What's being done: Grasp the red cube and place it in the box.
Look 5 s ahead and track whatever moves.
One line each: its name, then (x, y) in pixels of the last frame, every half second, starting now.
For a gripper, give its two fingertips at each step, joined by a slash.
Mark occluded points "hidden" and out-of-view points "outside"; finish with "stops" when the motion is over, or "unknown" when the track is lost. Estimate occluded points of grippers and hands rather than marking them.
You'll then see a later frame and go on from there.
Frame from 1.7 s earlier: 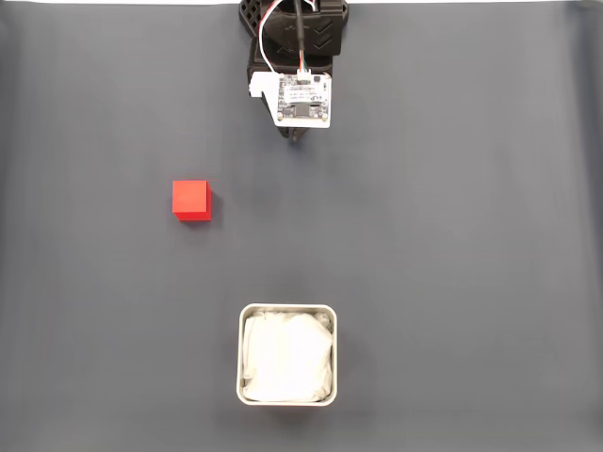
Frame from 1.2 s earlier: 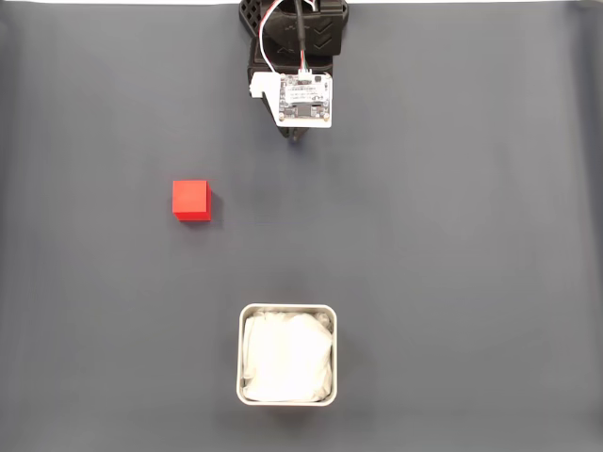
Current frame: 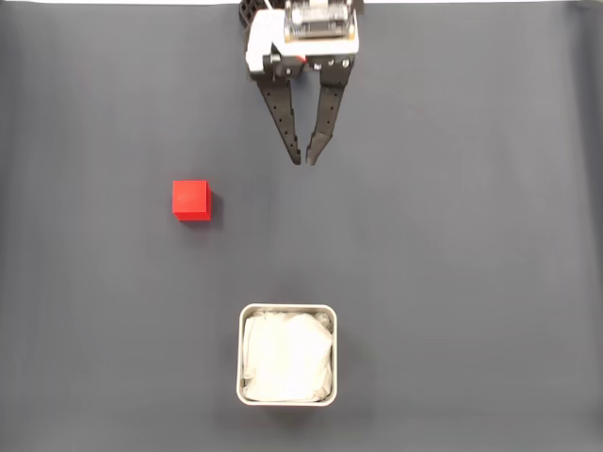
black robot gripper: (298, 164)/(310, 165) (274, 169)/(286, 172) (232, 171)/(244, 177) (192, 169)/(203, 176) (174, 170)/(197, 185) (164, 174)/(208, 201) (157, 182)/(214, 212) (158, 188)/(219, 219) (161, 191)/(223, 221) (164, 191)/(225, 220) (169, 193)/(229, 220)

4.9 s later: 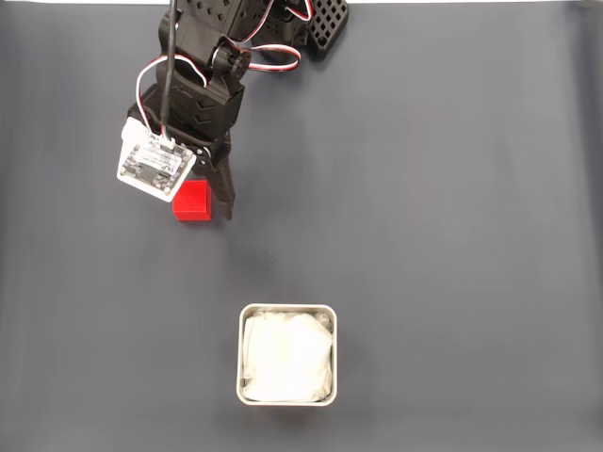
red cube: (191, 201) (191, 201) (191, 201) (191, 201) (196, 203) (198, 203) (198, 203) (197, 203) (199, 211) (213, 225) (245, 249)
black robot gripper: (170, 192)/(229, 219) (169, 196)/(229, 223) (169, 201)/(229, 227) (175, 201)/(237, 226) (179, 202)/(245, 226) (180, 203)/(242, 224) (180, 203)/(219, 221) (179, 204)/(216, 221) (180, 213)/(219, 228) (193, 228)/(237, 242) (222, 254)/(271, 265)

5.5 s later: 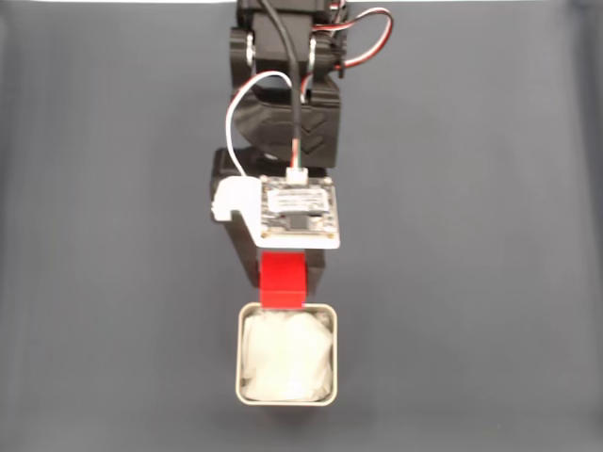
red cube: (283, 280) (301, 309) (303, 329) (300, 345) (291, 350) (286, 351) (285, 358) (285, 366) stops
black robot gripper: (257, 286)/(310, 295) (275, 317)/(327, 325) (277, 335)/(329, 344) (275, 351)/(326, 359) (267, 355)/(318, 364) (261, 356)/(315, 365) (260, 356)/(343, 357) (259, 355)/(381, 347) (259, 353)/(359, 350) (260, 319)/(276, 324) (277, 206)/(289, 209)

